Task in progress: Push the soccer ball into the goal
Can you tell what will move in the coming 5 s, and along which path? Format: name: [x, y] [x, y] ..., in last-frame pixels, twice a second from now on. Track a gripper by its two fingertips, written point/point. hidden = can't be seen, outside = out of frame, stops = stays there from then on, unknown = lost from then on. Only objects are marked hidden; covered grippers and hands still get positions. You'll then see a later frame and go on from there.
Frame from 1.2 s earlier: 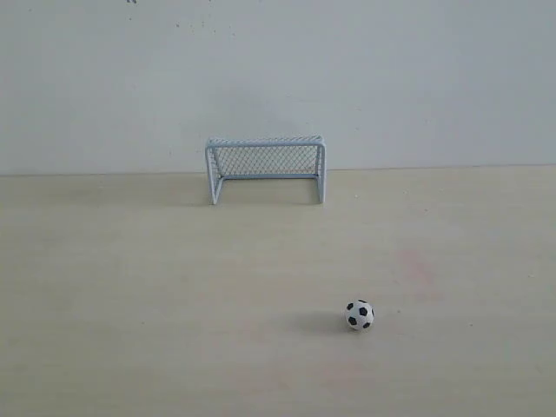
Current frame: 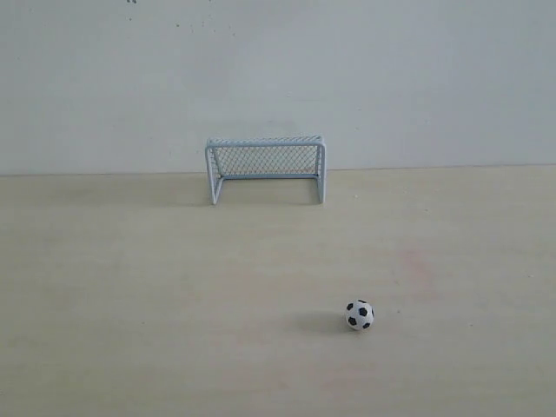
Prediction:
small black and white soccer ball: [360, 315] [360, 315] [360, 315] [360, 315] [360, 315] [360, 315] [360, 315] hidden hidden hidden [259, 189]
robot's right gripper: outside outside outside outside [508, 229]/[508, 229] [402, 335]/[402, 335] [381, 329]/[381, 329] [386, 345]/[386, 345] [386, 358]/[386, 357] [335, 240]/[335, 240] [350, 230]/[350, 230]

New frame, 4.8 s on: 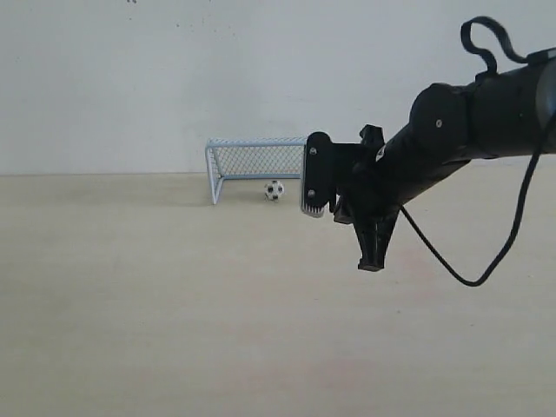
small black and white soccer ball: [274, 190] [237, 188] [228, 197] [228, 206] [235, 215] [235, 228] [228, 242] [216, 261] [202, 285] [174, 338] [145, 392]
robot's right gripper: [340, 221]/[340, 221] [373, 248]/[373, 248] [419, 269]/[419, 269] [476, 263]/[476, 262] [493, 224]/[494, 224] [523, 191]/[524, 191] outside outside outside stops

